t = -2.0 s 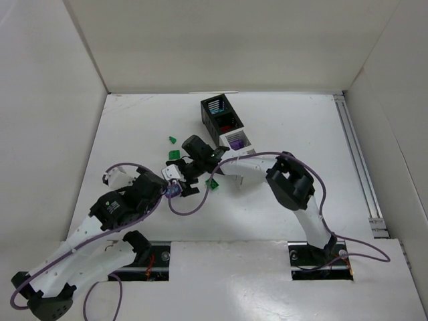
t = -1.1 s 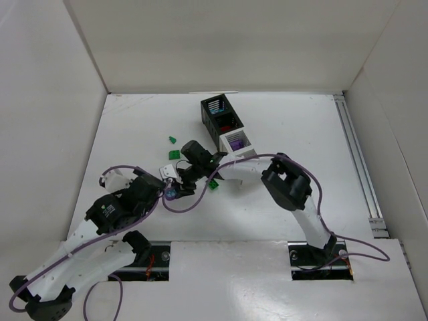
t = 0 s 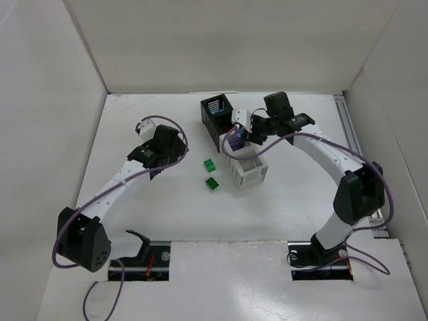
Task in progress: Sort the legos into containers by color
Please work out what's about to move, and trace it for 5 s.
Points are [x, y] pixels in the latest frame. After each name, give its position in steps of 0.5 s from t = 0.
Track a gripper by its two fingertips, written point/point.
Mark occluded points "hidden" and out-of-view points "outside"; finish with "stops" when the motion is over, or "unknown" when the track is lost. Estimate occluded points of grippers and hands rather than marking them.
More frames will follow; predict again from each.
purple lego with blue print: [239, 134] hidden [237, 144] [237, 144] [237, 144] [237, 144] [237, 144] hidden hidden hidden [237, 144]
green lego brick: hidden hidden [175, 154] [175, 154] [176, 154] [177, 154] hidden [248, 165] hidden hidden hidden
robot's left gripper: [161, 164]/[181, 149] [164, 161]/[184, 148] [163, 165]/[180, 150] [171, 160]/[181, 144] [171, 156]/[176, 148] [174, 156]/[178, 151] [216, 134]/[223, 131] [244, 145]/[253, 145] [231, 147]/[256, 146] [169, 183]/[189, 167] [165, 204]/[182, 184]
robot's right gripper: [244, 140]/[245, 128] [239, 147]/[240, 125] [262, 130]/[273, 105] [268, 134]/[281, 110] [273, 133]/[288, 110] [275, 133]/[291, 110] [299, 136]/[323, 118] [306, 143]/[331, 126] [292, 149]/[312, 128] [221, 183]/[221, 157] [206, 191]/[210, 171]

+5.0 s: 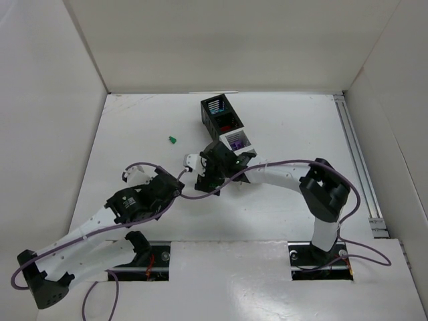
green lego brick: hidden hidden hidden [209, 165] [209, 165] [209, 165] [209, 166] [207, 171] hidden hidden [245, 165]
robot's left gripper: [165, 204]/[181, 184] [164, 206]/[181, 186] [164, 203]/[182, 184] [180, 182]/[201, 168] [188, 171]/[210, 160] [196, 164]/[215, 154] [199, 166]/[213, 159] [202, 168]/[208, 165] [228, 144]/[235, 141] [244, 149]/[252, 147] [223, 151]/[246, 143]
robot's right gripper: [206, 190]/[209, 170] [207, 188]/[214, 176] [206, 176]/[209, 168] [241, 156]/[245, 148] [250, 152]/[262, 132] [275, 153]/[292, 135] [283, 153]/[301, 137] [288, 156]/[306, 140] [292, 158]/[311, 142] [295, 157]/[316, 141] [285, 158]/[302, 138]

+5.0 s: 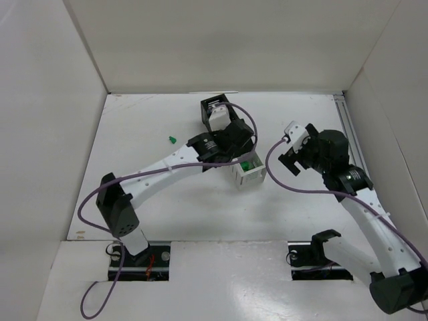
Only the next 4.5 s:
small green lego piece: [173, 140] [173, 140] hidden hidden hidden hidden [237, 126] hidden [251, 164] [251, 164]
robot's left gripper: [222, 151]/[246, 143] [160, 193]/[177, 173] [153, 203]/[168, 181] [153, 204]/[167, 181] [153, 204]/[166, 181] [151, 205]/[165, 182] [153, 193]/[169, 173] [162, 179]/[182, 161] [163, 173]/[183, 157] [157, 171]/[176, 154]
robot's right gripper: [284, 158]/[302, 138] [206, 143]/[211, 118] [170, 147]/[178, 131] [168, 144]/[174, 134] [170, 145]/[174, 139] [173, 144]/[175, 141] [205, 127]/[207, 122] [241, 148]/[242, 143] [246, 155]/[250, 145] [278, 146]/[297, 127]

